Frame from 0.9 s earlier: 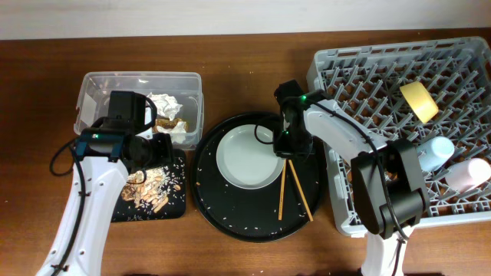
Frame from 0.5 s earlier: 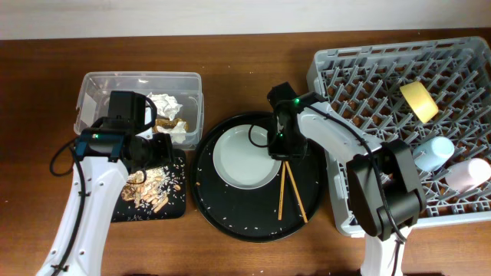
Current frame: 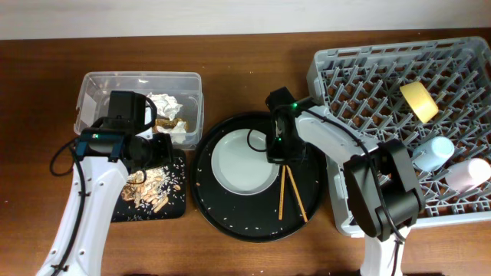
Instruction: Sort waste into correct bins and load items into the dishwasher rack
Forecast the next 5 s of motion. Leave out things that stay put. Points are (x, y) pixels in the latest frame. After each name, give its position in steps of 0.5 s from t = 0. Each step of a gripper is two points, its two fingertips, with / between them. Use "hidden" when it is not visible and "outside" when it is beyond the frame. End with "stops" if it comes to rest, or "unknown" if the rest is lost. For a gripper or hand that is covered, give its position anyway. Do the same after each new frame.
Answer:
pale grey plate: (245, 162) (362, 55) (384, 94) stops
wooden chopstick: (293, 181) (295, 176) (295, 176) (296, 176) (297, 176) (297, 175) (336, 151) (345, 167) stops
wooden chopstick: (283, 177) (283, 177) (283, 177) (283, 177) (283, 178) (282, 178) (283, 178) (283, 179) (289, 174) (318, 150) (346, 127)
robot's right gripper: (278, 163)/(278, 163) (404, 57)/(404, 57) (417, 92)/(417, 92) (347, 117)/(373, 116) (287, 181)/(307, 178) (299, 186)/(303, 186) (329, 146)/(329, 146) (345, 164)/(356, 162) (283, 176)/(299, 173) (290, 187)/(291, 187) (333, 129)/(333, 129)

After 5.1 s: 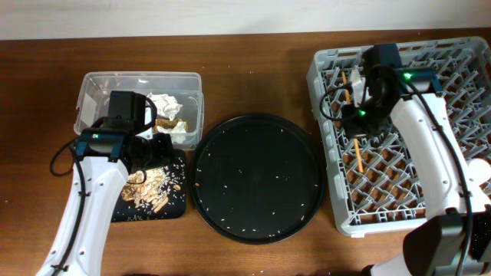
wooden chopstick: (352, 122) (348, 167) stops
robot's left gripper: (146, 160)/(171, 154) (142, 159)/(176, 151) (149, 189)/(185, 186) (138, 190)/(181, 190) (139, 190)/(181, 191) (139, 190)/(181, 191) (137, 191)/(180, 191) (131, 168)/(174, 171) (136, 172)/(178, 177) stops
robot's right gripper: (352, 132)/(352, 131) (341, 145)/(361, 144) (347, 166)/(385, 165) (347, 183)/(386, 180) (337, 171)/(378, 160) (346, 169)/(387, 167) stops

